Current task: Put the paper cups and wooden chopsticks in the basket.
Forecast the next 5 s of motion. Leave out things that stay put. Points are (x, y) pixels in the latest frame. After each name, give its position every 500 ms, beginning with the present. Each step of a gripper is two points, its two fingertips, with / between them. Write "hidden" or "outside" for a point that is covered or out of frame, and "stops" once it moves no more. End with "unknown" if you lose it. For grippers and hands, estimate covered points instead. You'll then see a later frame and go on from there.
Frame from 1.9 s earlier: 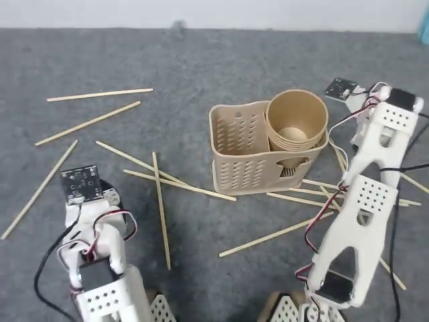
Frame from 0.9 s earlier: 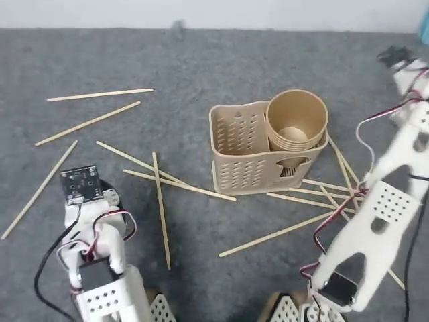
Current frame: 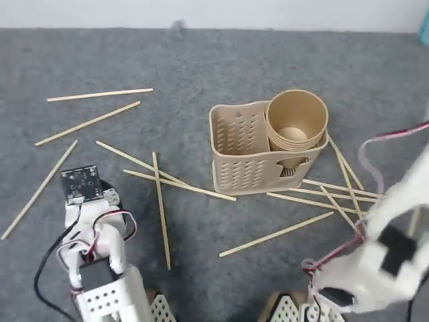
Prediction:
wooden chopstick: (422, 182) (366, 126) (298, 80) (264, 80) (258, 98) (259, 142) (256, 156) (256, 158) stops
right gripper: outside (377, 62)/(384, 62) (342, 14)/(353, 17) (291, 7)/(300, 9) (273, 32)/(281, 34) (268, 100)/(275, 100) (273, 124)/(287, 123) (305, 147)/(326, 144) (359, 184)/(377, 183) (361, 172)/(377, 171) (347, 166)/(361, 164)

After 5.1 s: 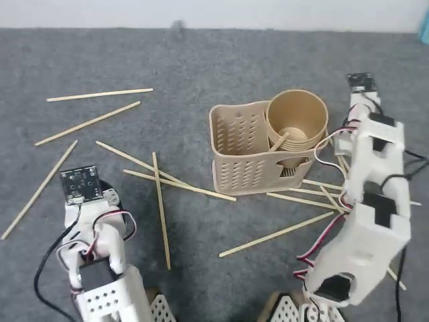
wooden chopstick: (351, 191) (350, 182) (347, 145) (392, 151) (391, 125) (401, 106) (365, 100) (315, 98) (293, 101) (277, 106) (261, 120)
wooden chopstick: (355, 178) (370, 196) (377, 189) (401, 188) (404, 179) (380, 212) (375, 221) stops
right gripper: (343, 165)/(357, 163) (342, 168)/(351, 166) (348, 166)/(353, 165) (389, 171)/(394, 172) (382, 146)/(386, 149) (390, 117)/(398, 120) (349, 115)/(358, 117) (294, 120)/(304, 120) (274, 124)/(285, 123) (263, 127)/(273, 125) (254, 132)/(264, 129)

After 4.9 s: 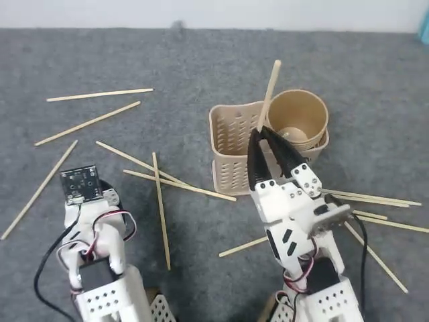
wooden chopstick: (265, 110) (247, 158) (249, 152) stops
wooden chopstick: (349, 197) (349, 197) (349, 197) (349, 197) (349, 197) (349, 197) (348, 199) (348, 202) (347, 205) stops
right gripper: (255, 130)/(264, 127) (252, 138)/(263, 133) (274, 137)/(287, 131) (328, 155)/(343, 157) (353, 184)/(366, 186) (358, 198)/(368, 195) (358, 204)/(366, 197) (356, 206)/(363, 199) (355, 207)/(361, 200) (356, 205)/(362, 198) (356, 209)/(362, 202)

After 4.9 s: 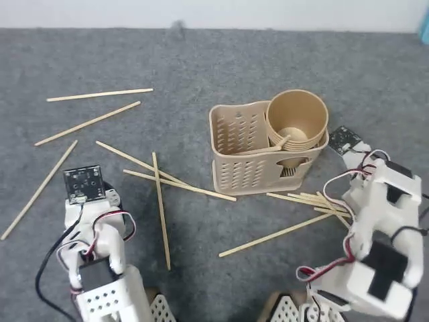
wooden chopstick: (259, 161) (260, 161) (260, 161) (261, 160) (235, 164) (229, 163) (235, 161) (237, 161) (245, 156) stops
wooden chopstick: (249, 152) (250, 152) (250, 152) (251, 152) (223, 155) (219, 153) (226, 151) (227, 150) (235, 146) stops
wooden chopstick: (375, 221) (375, 222) (376, 222) (377, 223) (377, 223) (377, 225) (377, 225) (379, 248) (385, 233) (381, 242) (378, 248)
wooden chopstick: (360, 205) (363, 202) (366, 200) (369, 198) (372, 208) (371, 210) (371, 208) (370, 208) (375, 192) (384, 201) (391, 209)
wooden chopstick: (347, 207) (348, 204) (349, 201) (351, 198) (351, 207) (350, 209) (354, 209) (354, 209) (366, 191) (374, 199) (380, 205)
beige plastic basket: (265, 148) (266, 148) (266, 148) (267, 148) (243, 148) (239, 149) (245, 147) (246, 147) (253, 142) stops
stack of brown paper cups: (296, 123) (297, 123) (297, 123) (298, 123) (269, 125) (267, 126) (274, 123) (276, 123) (282, 117) stops
right gripper: (355, 209)/(361, 203) (358, 207)/(364, 200) (362, 204)/(366, 198) (365, 201)/(369, 195) (331, 206)/(335, 200) (323, 210)/(328, 204) (346, 215)/(352, 207) (345, 210)/(349, 203) (359, 188)/(363, 183) (371, 196)/(377, 190) (370, 196)/(377, 188)

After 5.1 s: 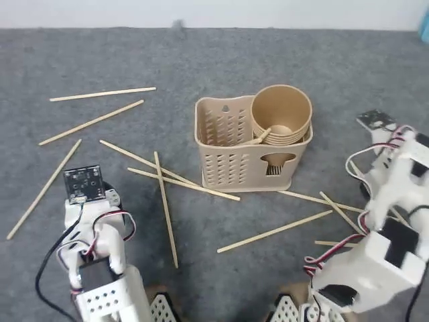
wooden chopstick: (380, 205) (380, 205) (379, 204) (379, 204) (376, 221) (372, 232) (345, 164) (298, 110) (276, 54) (254, 68) (236, 117)
right gripper: (364, 193)/(372, 184) (354, 177)/(361, 170) (351, 170)/(357, 165) (352, 169)/(356, 166) (366, 174)/(371, 173) (378, 175)/(384, 176) (371, 106)/(381, 109) (343, 57)/(354, 60) (312, 3)/(323, 4) (278, 28)/(288, 28) (261, 88)/(269, 87)

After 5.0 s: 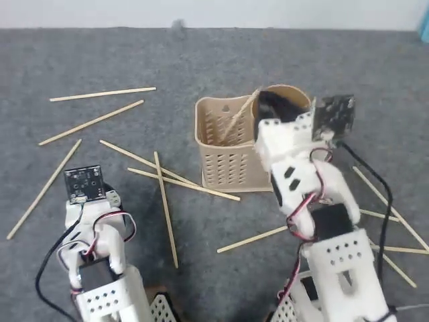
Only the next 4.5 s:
wooden chopstick: (103, 94) (103, 94) (103, 94) (103, 94) (103, 94) (103, 94) (104, 90) (105, 83) stops
left gripper: (94, 183)/(101, 182) (94, 183)/(101, 182) (87, 192)/(94, 190) (74, 196)/(82, 195) (62, 161)/(71, 161) (68, 115)/(79, 119) (81, 99)/(92, 103) (85, 94)/(96, 98) (90, 93)/(101, 97) (113, 85)/(125, 86)
right gripper: (260, 92)/(267, 91) (255, 133)/(266, 131) (291, 187)/(302, 187) (314, 208)/(325, 207) (318, 212)/(328, 211) (317, 217)/(328, 218) (315, 217)/(325, 218) (310, 216)/(321, 217) stops

